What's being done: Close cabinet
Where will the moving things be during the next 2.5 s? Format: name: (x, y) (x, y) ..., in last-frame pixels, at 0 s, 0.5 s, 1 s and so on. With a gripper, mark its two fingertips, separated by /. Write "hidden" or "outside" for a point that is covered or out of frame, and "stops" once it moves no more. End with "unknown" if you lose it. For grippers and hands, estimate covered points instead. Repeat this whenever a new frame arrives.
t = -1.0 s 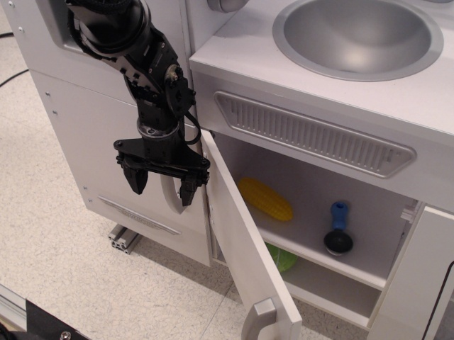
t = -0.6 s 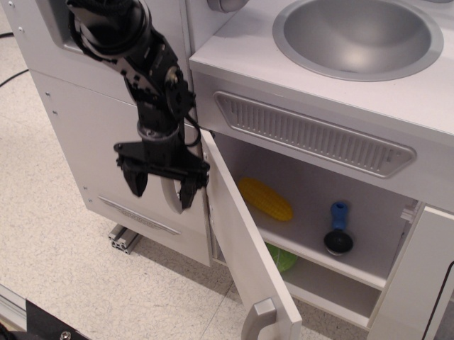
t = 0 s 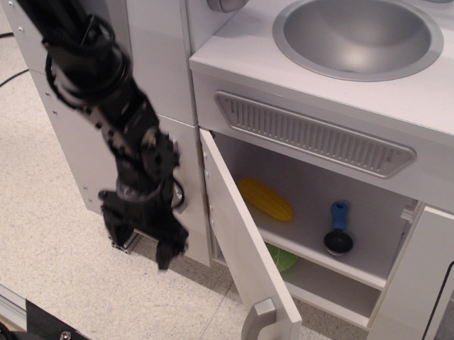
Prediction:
white cabinet door with gray handle: (248, 256) (253, 255) (279, 249) (299, 226) (304, 216) (304, 216)
black robot gripper: (119, 246)/(162, 269) (171, 277)/(216, 307) (215, 270)/(262, 293) (246, 260)/(295, 277) (258, 254)/(306, 269) (208, 266)/(255, 288)

